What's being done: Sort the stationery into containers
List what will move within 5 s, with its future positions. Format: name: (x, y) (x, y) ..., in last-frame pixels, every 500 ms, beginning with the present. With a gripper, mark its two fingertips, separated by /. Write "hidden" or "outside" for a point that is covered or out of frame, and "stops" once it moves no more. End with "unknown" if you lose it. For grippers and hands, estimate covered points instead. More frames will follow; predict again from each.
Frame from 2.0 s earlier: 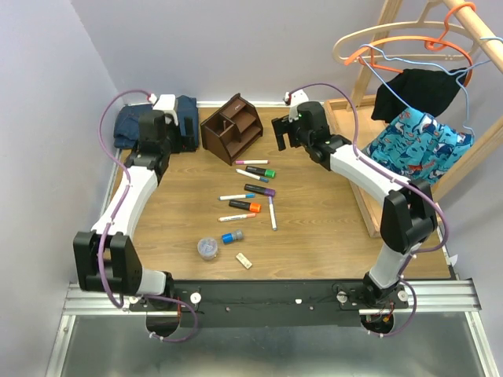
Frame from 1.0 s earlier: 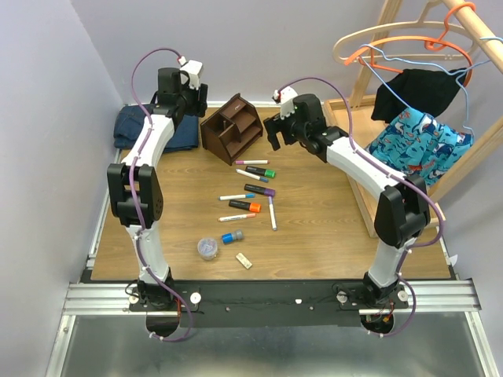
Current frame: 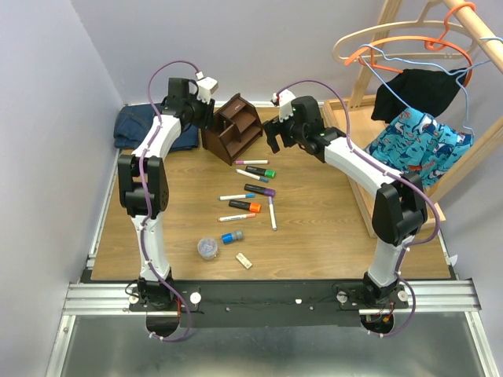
brown wooden desk organizer: (232, 129) (235, 129) (239, 130) (244, 130) (248, 130) stops
robot's left gripper: (208, 119)/(213, 121) (211, 118)/(214, 120) (219, 115)/(221, 117) (228, 113)/(229, 116) (234, 107)/(235, 112) (237, 102)/(238, 108) (227, 80)/(233, 96) (243, 145)/(247, 163) (270, 181)/(268, 194) (270, 181)/(268, 191) (269, 186)/(267, 196)
robot's right gripper: (268, 142)/(289, 129) (270, 148)/(290, 134) (274, 157)/(294, 142) (278, 163)/(298, 148) (279, 164)/(298, 150) (279, 164)/(298, 150) (280, 164)/(299, 150) (305, 159)/(326, 150) (305, 175)/(326, 166) (308, 179)/(329, 170) (310, 178)/(332, 170)

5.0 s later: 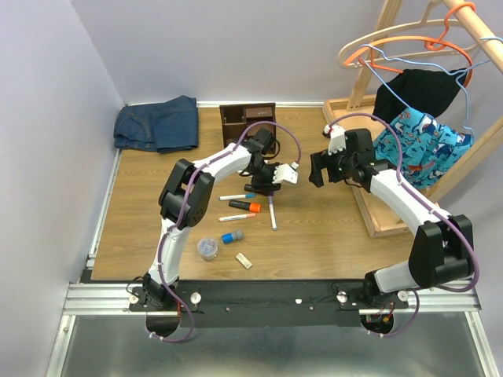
black highlighter with purple cap: (259, 189) (259, 188) (257, 158) (249, 97) (240, 99) (237, 107) hidden hidden (237, 115) stops
robot's left gripper: (269, 186)/(267, 196) (270, 186)/(269, 193) (269, 181)/(268, 186) (249, 81)/(253, 86) (241, 88)/(246, 91) (235, 102)/(240, 105) (240, 91)/(247, 99) (269, 155)/(267, 166) (269, 164)/(266, 174) (268, 167)/(266, 176) (268, 170)/(266, 177)
robot's right gripper: (310, 178)/(332, 170) (312, 178)/(333, 170) (313, 178)/(335, 170) (312, 170)/(333, 162) (312, 168)/(334, 160) (312, 170)/(333, 163) (313, 171)/(334, 163) (314, 172)/(335, 163) (314, 176)/(335, 167) stops

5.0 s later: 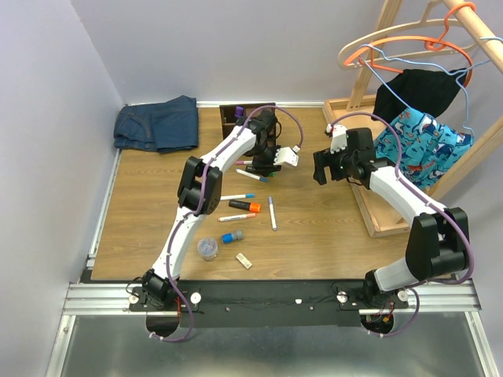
black highlighter with green cap: (261, 171) (268, 154) (262, 131) (241, 107) (243, 111) (240, 109) (237, 107) (237, 109) (237, 111) (241, 109) (242, 108)
robot's left gripper: (268, 170)/(266, 177) (270, 171)/(269, 176) (269, 113)/(270, 119) (247, 100)/(250, 105) (248, 104)/(251, 108) (242, 100)/(245, 105) (241, 99)/(244, 103) (241, 101)/(244, 106) (239, 104)/(242, 108) (248, 97)/(250, 101) (247, 101)/(249, 105)
robot's right gripper: (315, 176)/(336, 168) (315, 177)/(337, 169) (316, 169)/(337, 161) (315, 165)/(337, 157) (315, 168)/(337, 160) (315, 170)/(337, 162) (315, 172)/(336, 164) (314, 172)/(335, 164) (314, 171)/(335, 164) (315, 173)/(336, 165) (317, 176)/(338, 167)

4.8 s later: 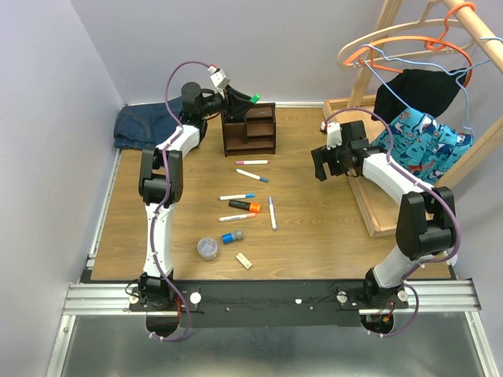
black highlighter with green cap: (245, 107) (237, 111) (236, 120) (237, 122) (237, 122) (237, 122) (237, 122) hidden (237, 123) stops
black highlighter with orange cap: (244, 206) (244, 206) (244, 206) (244, 206) (244, 206) (244, 207) (243, 204) (254, 181) (248, 131) (242, 103) (238, 102)
robot's left gripper: (250, 98)/(252, 101) (238, 102)/(241, 106) (241, 106)/(244, 111) (238, 102)/(243, 111) (256, 200)/(255, 210) (256, 197)/(255, 207) (254, 201)/(252, 209) (258, 196)/(257, 202) (261, 115)/(264, 120) (251, 91)/(254, 95) (241, 89)/(245, 93)

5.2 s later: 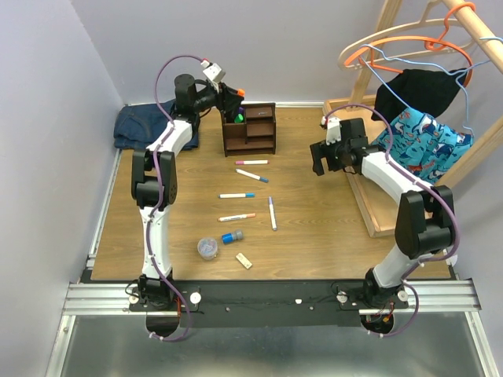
black highlighter with orange cap: (235, 103) (233, 113) (233, 115) hidden (233, 115) (233, 115) (233, 115) (233, 115) hidden (233, 115) (232, 115)
white marker with peach cap: (237, 217) (237, 217) (237, 217) (237, 217) (237, 217) (237, 217) (238, 217) (239, 201) (244, 126) (244, 104) (241, 105)
robot's left gripper: (239, 93)/(242, 96) (235, 103)/(239, 107) (231, 89)/(238, 97) (261, 141)/(265, 153) (251, 204)/(254, 213) (244, 212)/(247, 220) (246, 213)/(247, 218) (252, 208)/(253, 209) (252, 120)/(253, 121) (248, 96)/(248, 96) (244, 95)/(244, 96)
robot's right gripper: (314, 169)/(336, 161) (313, 167)/(334, 159) (315, 172)/(337, 163) (315, 174)/(336, 165) (316, 178)/(337, 169) (317, 183)/(338, 174) (317, 183)/(338, 174) (317, 182)/(339, 174) (316, 181)/(337, 173) (315, 173)/(336, 165) (312, 164)/(333, 155)

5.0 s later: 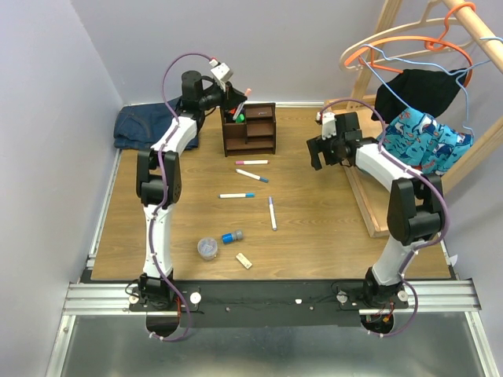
white marker with peach cap: (241, 104) (236, 118) stops
white marker with light blue cap: (237, 196) (237, 196) (237, 196) (237, 196) (237, 196) (237, 195) (237, 171) (235, 98) (240, 94) (236, 105) (231, 119)
robot's left gripper: (244, 95)/(244, 96) (234, 106)/(238, 110) (234, 92)/(239, 101) (251, 170)/(251, 179) (247, 186)/(246, 194) (250, 192)/(251, 196) (259, 170)/(259, 171) (239, 81)/(240, 82) (242, 75)/(243, 76) (236, 89)/(237, 90) (231, 109)/(231, 110)
robot's right gripper: (312, 164)/(333, 155) (305, 167)/(325, 157) (305, 170)/(325, 160) (309, 171)/(328, 159) (310, 177)/(330, 165) (311, 180)/(331, 168) (311, 179)/(331, 167) (310, 176)/(330, 164) (310, 173)/(329, 161) (308, 171)/(327, 158) (306, 171)/(325, 158)

